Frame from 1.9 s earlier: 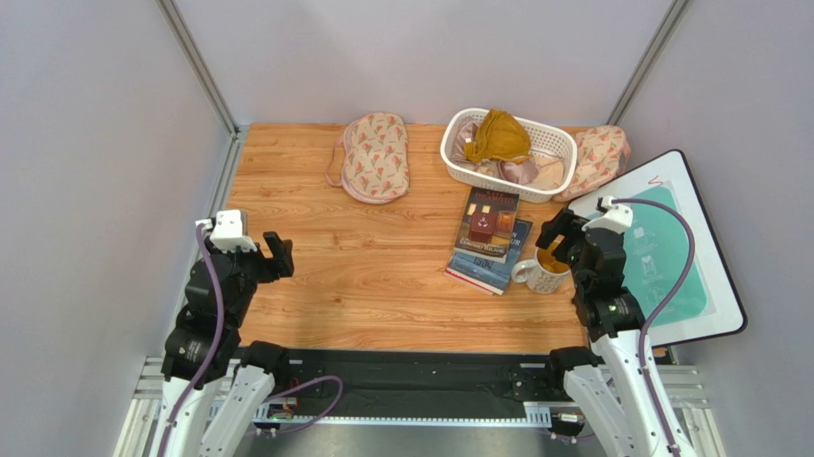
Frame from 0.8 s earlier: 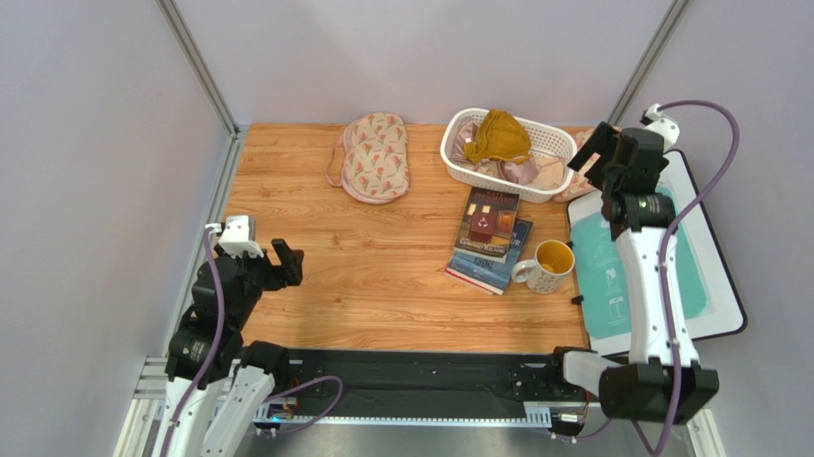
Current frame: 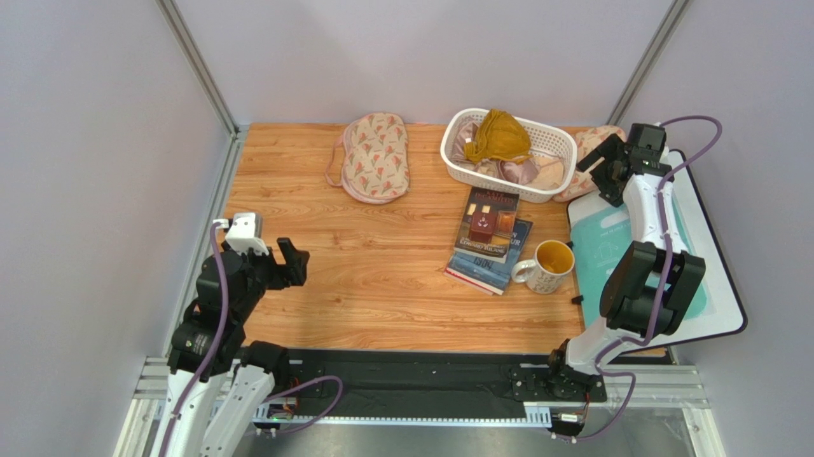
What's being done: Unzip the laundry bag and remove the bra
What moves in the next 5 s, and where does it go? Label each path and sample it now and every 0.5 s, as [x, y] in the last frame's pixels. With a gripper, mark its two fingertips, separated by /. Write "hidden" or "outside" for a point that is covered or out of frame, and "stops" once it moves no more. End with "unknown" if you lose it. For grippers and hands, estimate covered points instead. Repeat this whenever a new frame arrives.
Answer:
floral mesh laundry bag: [593, 163] [593, 163] [589, 145] [599, 100] [513, 116] [405, 213] [375, 273] [377, 275] [382, 273] [379, 271] [379, 265]
robot's left gripper: [274, 252]/[308, 252] [275, 252]/[309, 252] [275, 252]/[308, 252] [275, 252]/[308, 252] [280, 253]/[312, 253] [289, 254]/[320, 256] [320, 277]/[346, 281] [329, 290]/[355, 293] [335, 280]/[363, 283] [326, 259]/[358, 260] [324, 276]/[355, 276]
robot's right gripper: [581, 169]/[603, 193] [584, 172]/[603, 194] [599, 168]/[599, 168] [627, 130]/[627, 130] [549, 133]/[549, 133] [433, 250]/[433, 250] [404, 279]/[419, 278] [401, 287]/[432, 278] [392, 336]/[418, 325] [378, 335]/[397, 329] [387, 319]/[401, 316]

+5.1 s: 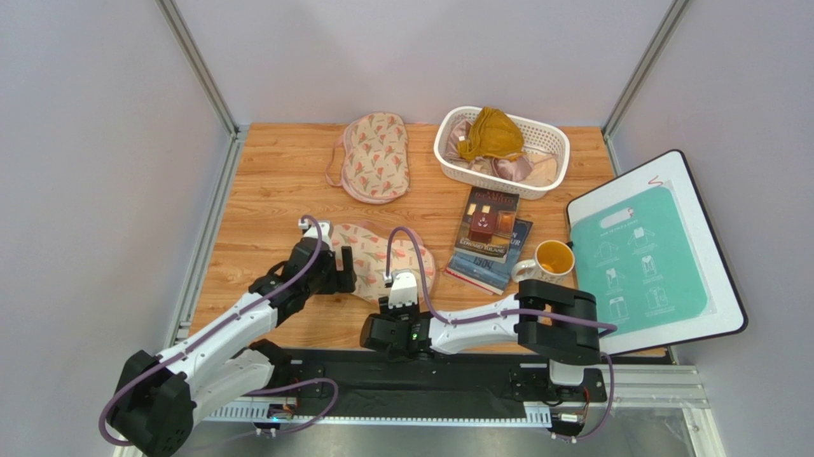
robot's left gripper: [324, 277]/[355, 276] [323, 276]/[354, 276] [327, 272]/[359, 276] [350, 285]/[377, 302] [366, 289]/[390, 310] [368, 293]/[391, 315] [373, 293]/[390, 311] [383, 305]/[383, 305] [381, 301]/[381, 301] [372, 292]/[393, 314] [393, 294]/[412, 323]
robot's right gripper: [391, 317]/[404, 315] [397, 306]/[401, 305] [401, 310]/[401, 310] [399, 316]/[399, 316] [399, 319]/[399, 319] [398, 320]/[398, 320] [397, 322]/[397, 322] [397, 320]/[397, 320] [411, 318]/[411, 318] [432, 317]/[432, 317] [429, 322]/[429, 322]

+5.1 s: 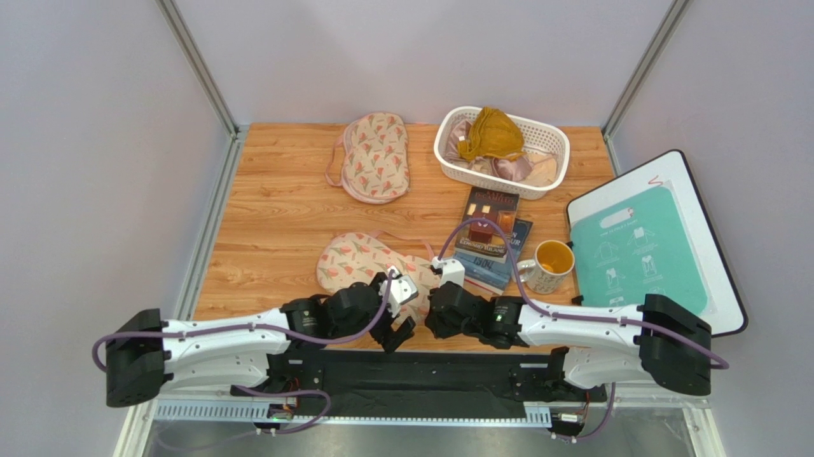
robot's left gripper: [396, 303]/[414, 333] [399, 301]/[418, 328] [407, 313]/[407, 313] [385, 306]/[385, 306] [361, 303]/[382, 321] [390, 304]/[409, 327] [406, 307]/[426, 330] [406, 310]/[420, 325] [413, 317]/[413, 317] [391, 321]/[391, 321] [372, 313]/[390, 331]

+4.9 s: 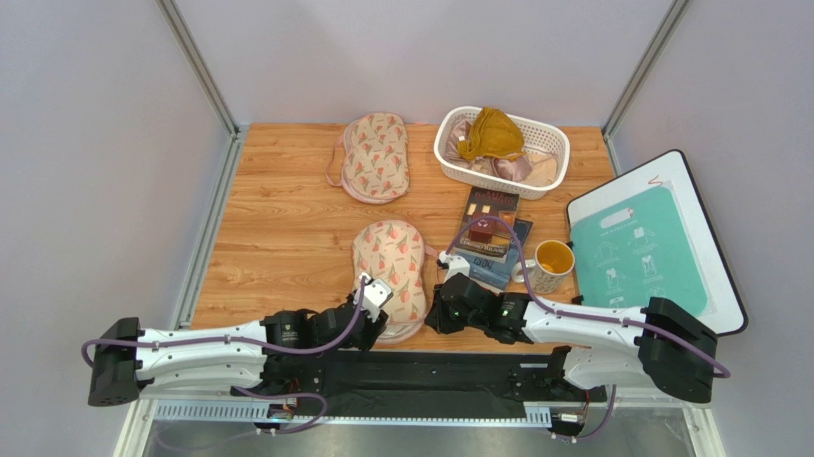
floral mesh laundry bag: [389, 279] [389, 279] [389, 279] [390, 279] [397, 282] [399, 287] [399, 289] [399, 289] [399, 288] [398, 294] [396, 300]
robot's left gripper: [374, 315]/[386, 327] [396, 311]/[415, 333] [408, 315]/[427, 338] [418, 324]/[418, 324] [407, 324]/[407, 324] [385, 323]/[385, 323] [381, 317]/[397, 334] [408, 321]/[424, 341] [415, 328]/[415, 328] [406, 326]/[406, 326] [388, 326]/[388, 326]

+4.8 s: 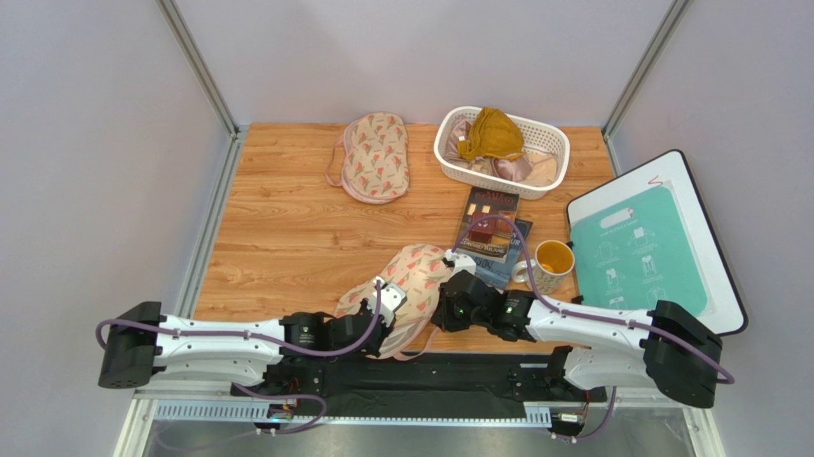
floral mesh laundry bag: [397, 300] [396, 301] [396, 301] [396, 301] [396, 301] [387, 298] [381, 297] stops
robot's left gripper: [393, 327]/[393, 327] [380, 324]/[390, 334] [399, 316]/[419, 339] [418, 311]/[440, 335] [415, 317]/[424, 326] [407, 319]/[407, 319] [388, 321]/[388, 321] [377, 311]/[398, 331] [410, 312]/[428, 335] [417, 314]/[432, 333] [420, 317]/[420, 317]

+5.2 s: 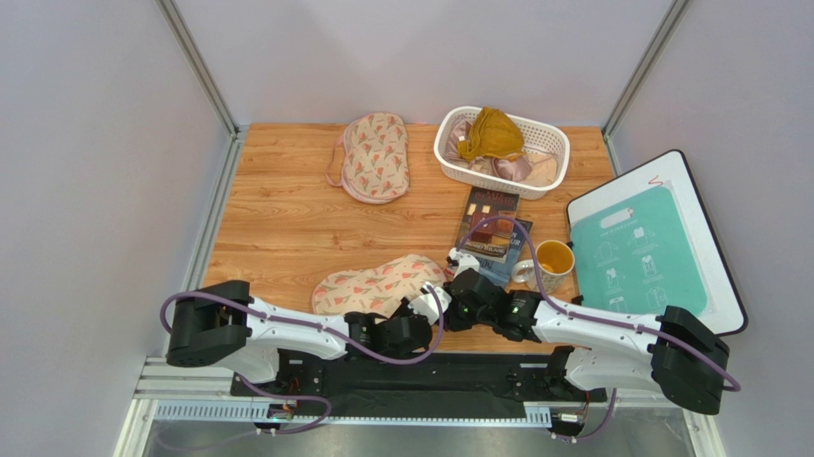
floral mesh laundry bag: [379, 297] [373, 292] [370, 288] [370, 288] [370, 288] [370, 288] [370, 288] [370, 283] [374, 275] [384, 270] [386, 268]
robot's left gripper: [419, 317]/[419, 317] [396, 317]/[396, 317] [376, 313]/[389, 323] [407, 310]/[423, 328] [415, 312]/[432, 332] [415, 307]/[433, 328] [418, 316]/[426, 325] [414, 319]/[414, 319] [390, 318]/[390, 318] [374, 307]/[390, 321] [415, 306]/[436, 334]

